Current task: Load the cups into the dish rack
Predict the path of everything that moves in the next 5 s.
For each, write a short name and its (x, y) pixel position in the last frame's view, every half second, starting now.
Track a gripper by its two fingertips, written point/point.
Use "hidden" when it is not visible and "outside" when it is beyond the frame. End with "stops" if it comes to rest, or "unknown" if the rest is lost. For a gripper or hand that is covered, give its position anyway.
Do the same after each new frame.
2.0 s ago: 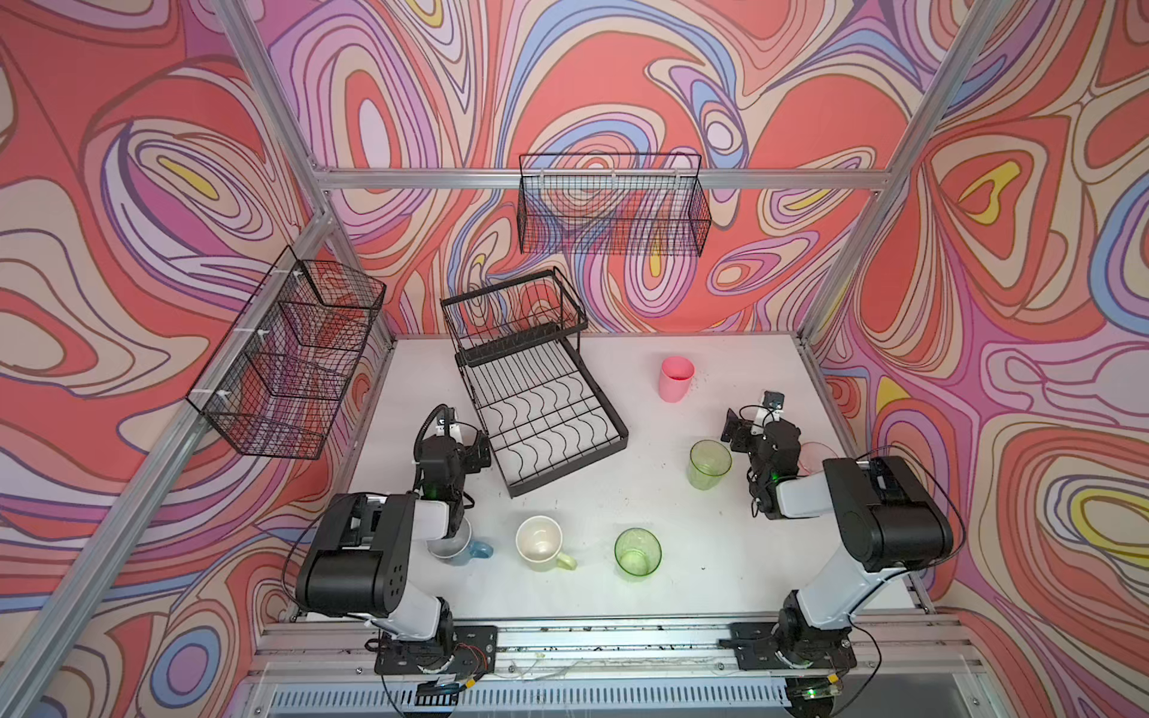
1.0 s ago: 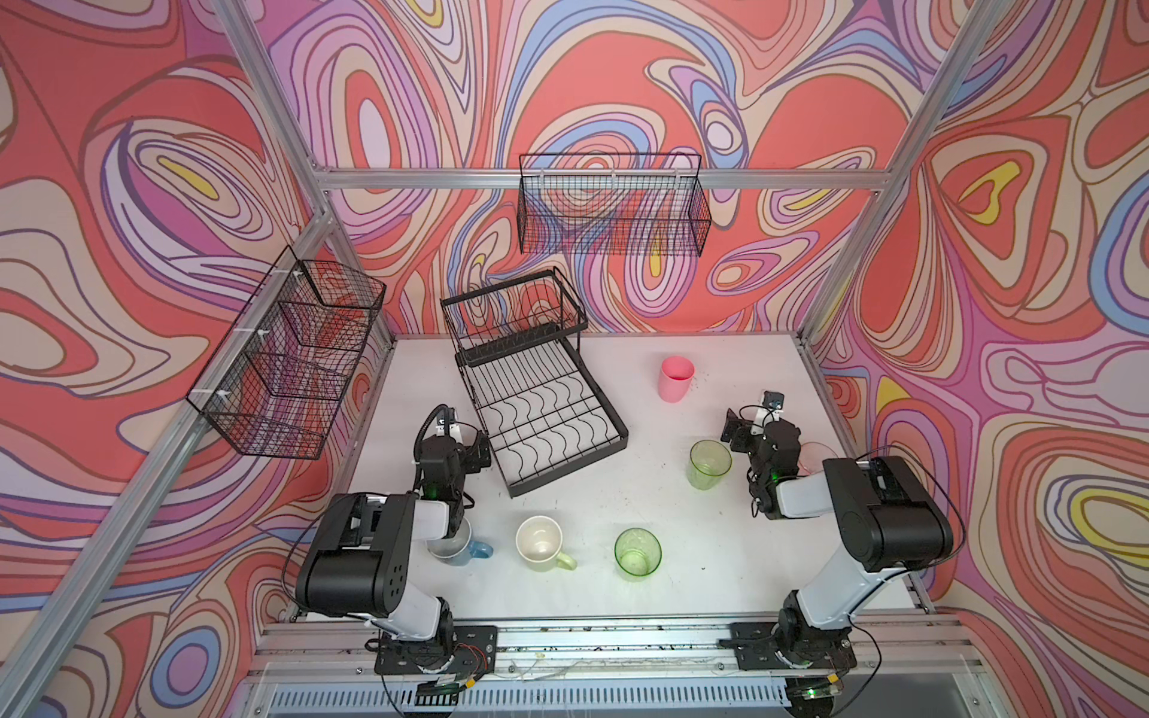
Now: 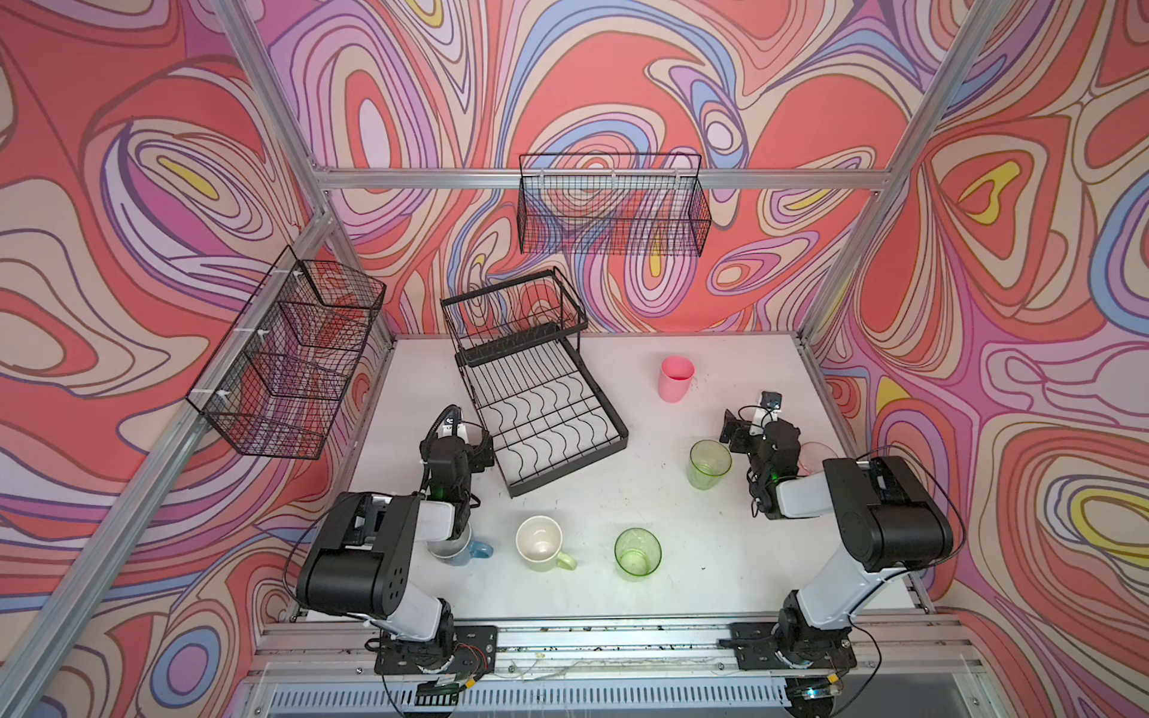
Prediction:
robot's left gripper: (439, 434)/(483, 432) (432, 425)/(477, 421) (427, 421)/(473, 416) (410, 424)/(458, 415) (409, 425)/(457, 416) (459, 402)/(503, 405) (515, 410)/(550, 428) (538, 414)/(568, 437) (544, 420)/(574, 444) stops
robot's right gripper: (727, 412)/(766, 416) (728, 410)/(768, 414) (736, 385)/(775, 391) (663, 360)/(699, 358) (658, 365)/(690, 362) (652, 381)/(670, 379) (659, 368)/(674, 365) (660, 373)/(672, 371) (661, 376)/(665, 375) (663, 378)/(663, 378) (672, 373)/(672, 373)

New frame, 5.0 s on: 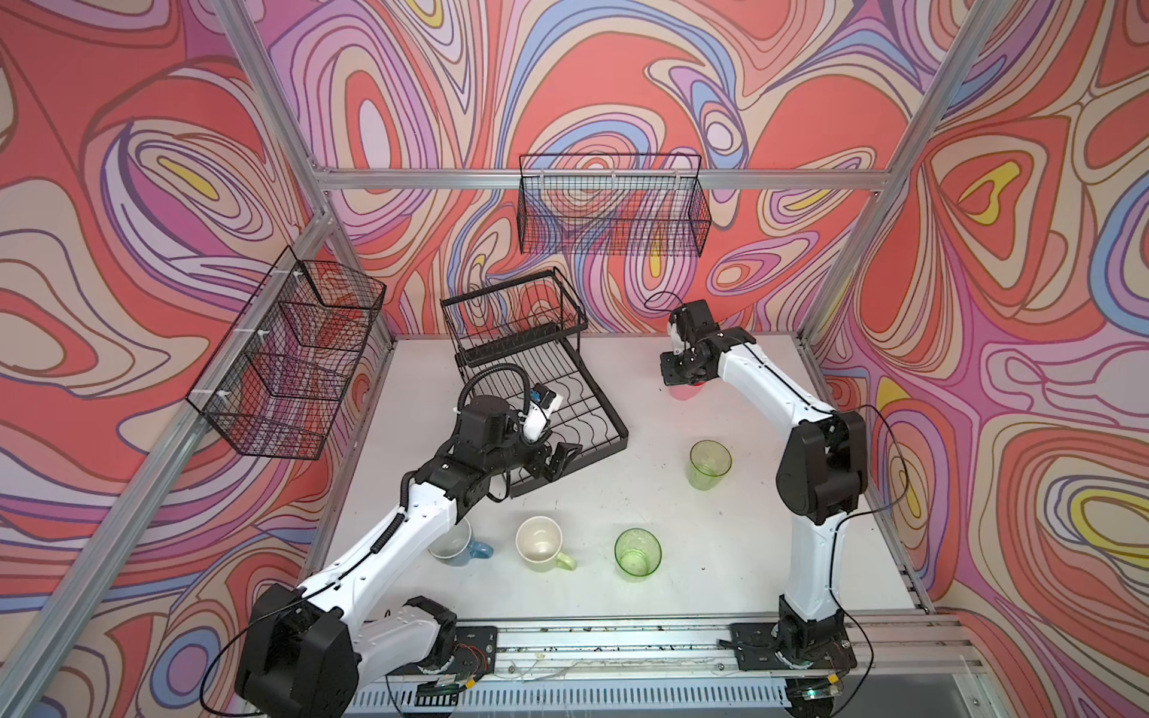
pink plastic cup: (686, 377) (666, 366) (632, 370) (617, 372) (603, 374) (593, 376) (587, 381) (583, 382) (580, 382) (572, 386) (570, 399)
robot's left gripper: (551, 424)/(581, 448) (555, 426)/(585, 448) (554, 413)/(587, 424) (544, 392)/(572, 374) (558, 391)/(571, 356) (573, 394)/(578, 356) (582, 399)/(583, 360) (587, 393)/(586, 357) (585, 388)/(585, 356) (572, 386)/(579, 359) (558, 401)/(586, 391)
robot's right gripper: (672, 373)/(672, 373) (658, 361)/(658, 361) (631, 371)/(631, 371) (626, 374)/(626, 374) (605, 381)/(605, 381) (597, 386)/(597, 386) (590, 394)/(590, 394) (585, 398)/(585, 398) (586, 401)/(588, 398) (593, 412)/(601, 401) (636, 384)/(649, 379)

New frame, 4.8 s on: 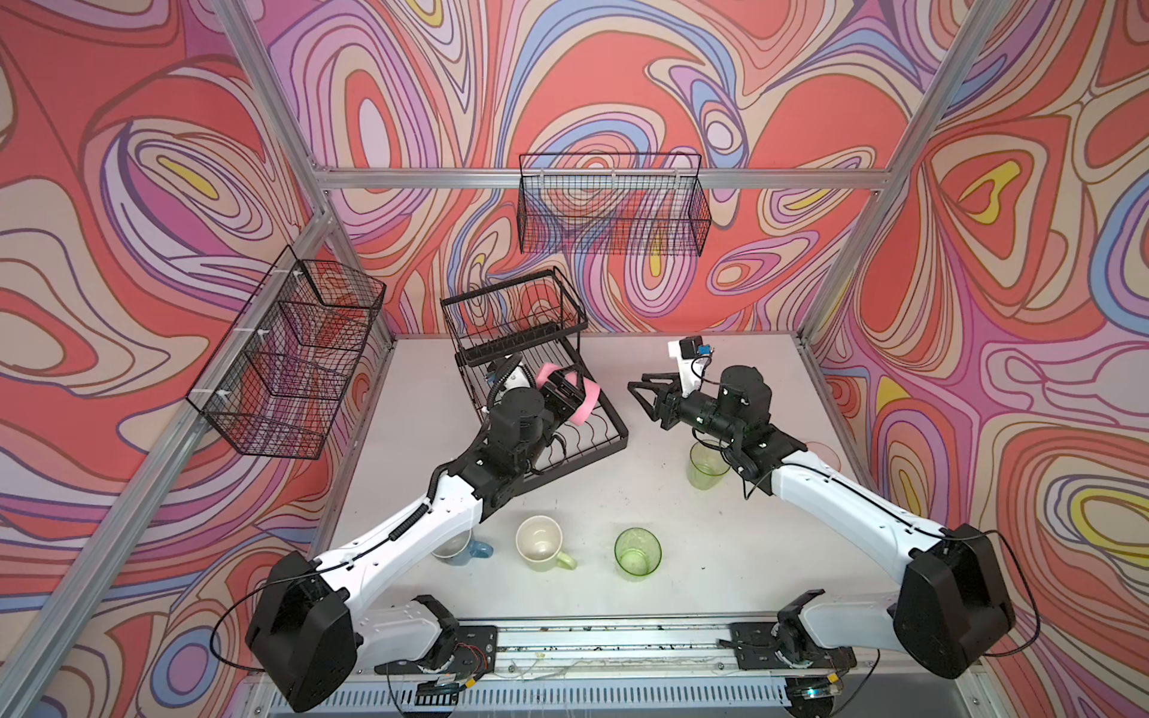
pink plastic cup: (569, 391) (572, 410) (573, 408) (549, 397) (529, 391) stops
robot's left gripper: (560, 387)/(580, 368) (561, 411)/(592, 410) (559, 398)/(591, 401) (519, 386)/(550, 384) (503, 390)/(534, 386) (491, 386)/(525, 378) (492, 387)/(520, 380) (490, 386)/(517, 379) (487, 384)/(516, 377) (486, 386)/(527, 380) (496, 387)/(536, 386)
robot's right gripper: (628, 386)/(640, 379) (648, 376)/(662, 372) (653, 374)/(666, 371) (651, 375)/(663, 372) (649, 377)/(661, 374) (647, 378)/(659, 375) (645, 381)/(657, 378) (645, 380)/(657, 377) (645, 382)/(657, 379) (654, 385)/(668, 384) (666, 384)/(681, 386)

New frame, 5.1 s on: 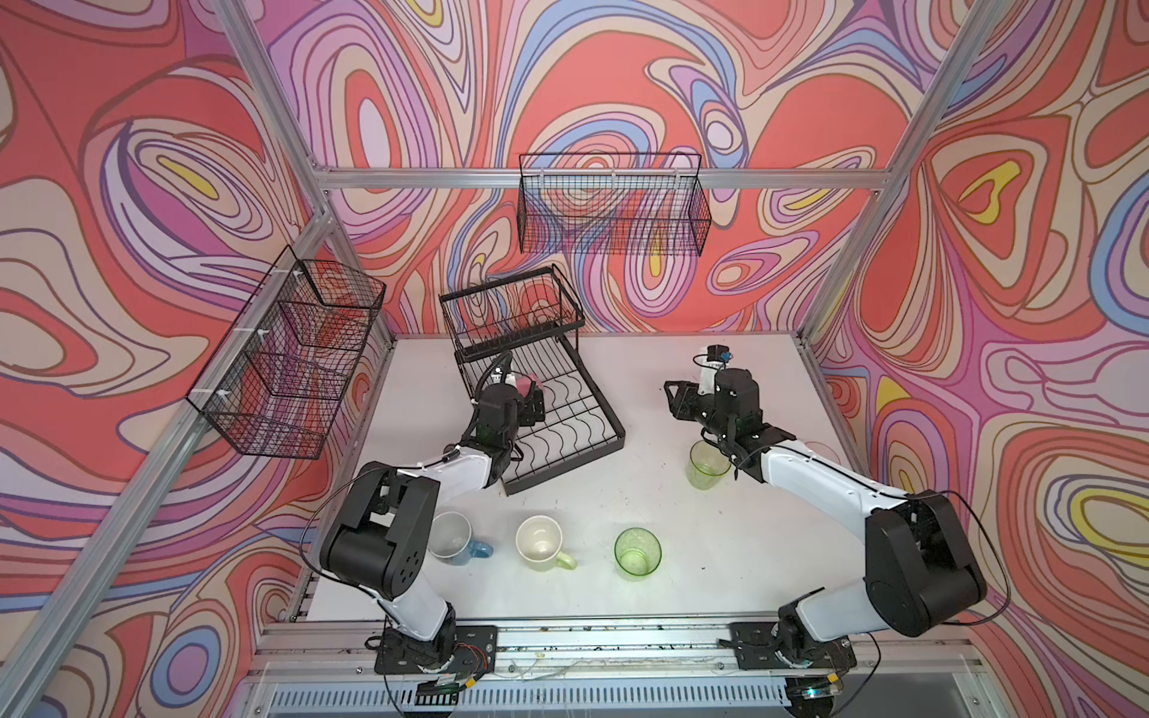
pink plastic cup: (522, 390) (524, 390) (524, 390) (524, 390) (522, 390) (521, 390) (521, 390) (521, 390) (515, 390) (505, 390) (497, 390)
robot's left gripper: (497, 389)/(537, 388) (497, 400)/(535, 400) (494, 401)/(531, 398) (515, 394)/(551, 398) (535, 373)/(569, 382) (530, 371)/(560, 389) (531, 372)/(557, 394) (529, 369)/(554, 392) (519, 367)/(544, 389) (499, 368)/(527, 387) (487, 376)/(516, 393)

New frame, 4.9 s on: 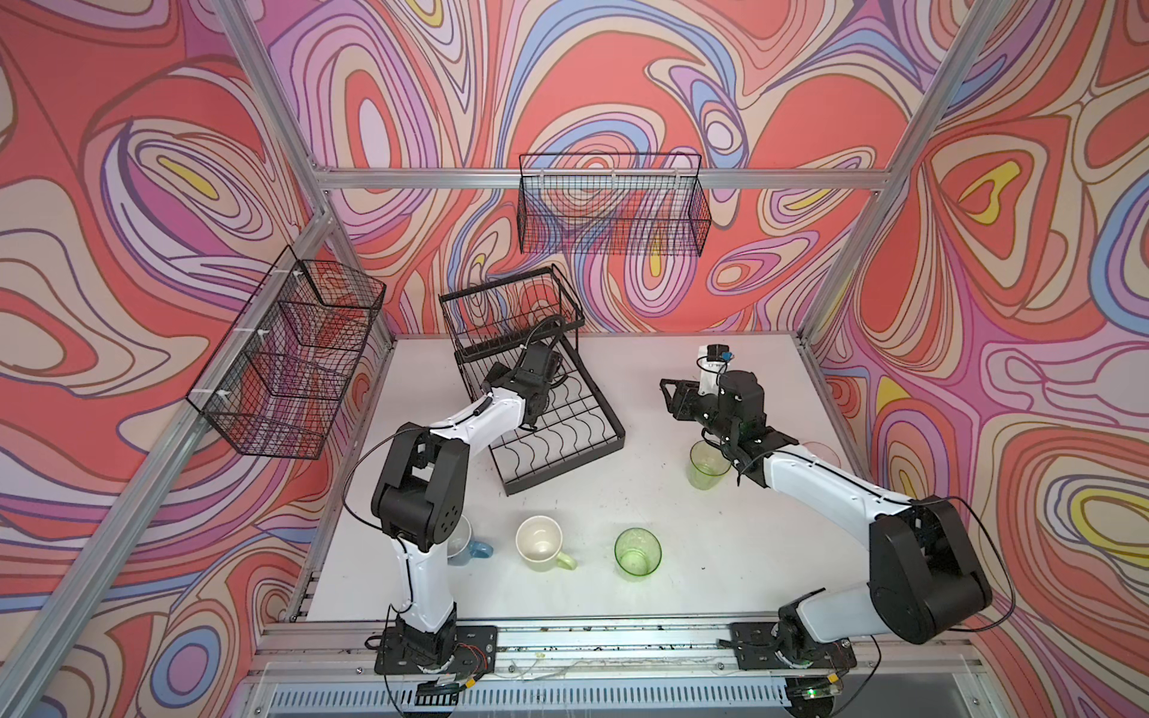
robot's left gripper: (489, 375)/(518, 393) (481, 379)/(510, 395) (487, 381)/(520, 399) (501, 372)/(536, 390) (533, 387)/(568, 409) (541, 412)/(581, 432) (512, 459)/(556, 469) (467, 480)/(517, 483) (443, 498)/(492, 488) (449, 501)/(491, 481) (447, 499)/(486, 476)
robot's right gripper: (662, 382)/(679, 383) (662, 381)/(679, 383) (661, 382)/(679, 383) (661, 381)/(679, 383) (669, 389)/(686, 392) (666, 399)/(685, 402) (637, 441)/(654, 438) (581, 478)/(595, 468) (549, 516)/(559, 500) (549, 529)/(557, 515) (542, 527)/(547, 518)

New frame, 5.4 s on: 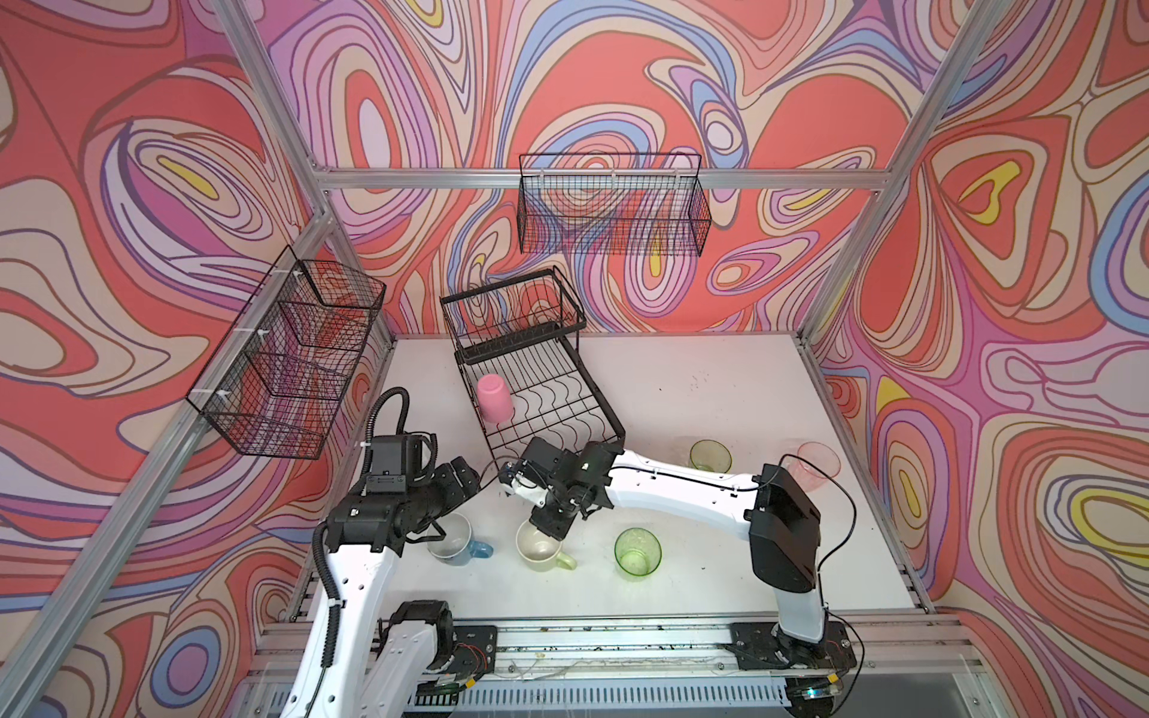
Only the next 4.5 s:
pale yellow-green mug: (540, 542) (540, 542) (540, 541) (541, 526) (548, 480) (563, 424) (572, 401) (577, 393) (598, 391) (606, 386)
robot's left gripper: (440, 502)/(477, 476) (437, 505)/(473, 477) (439, 506)/(474, 479) (440, 506)/(475, 478) (449, 497)/(481, 470) (468, 475)/(487, 447) (476, 455)/(478, 424) (515, 436)/(512, 407) (562, 434)/(562, 409) (583, 424)/(581, 403)
robot's right gripper: (543, 523)/(546, 517) (543, 524)/(544, 522) (544, 522)/(545, 521) (546, 508)/(547, 507) (561, 465)/(562, 464) (571, 410)/(572, 410) (590, 393)/(590, 393) (597, 394)/(597, 395) (618, 392)/(619, 393) (624, 390)/(625, 390)

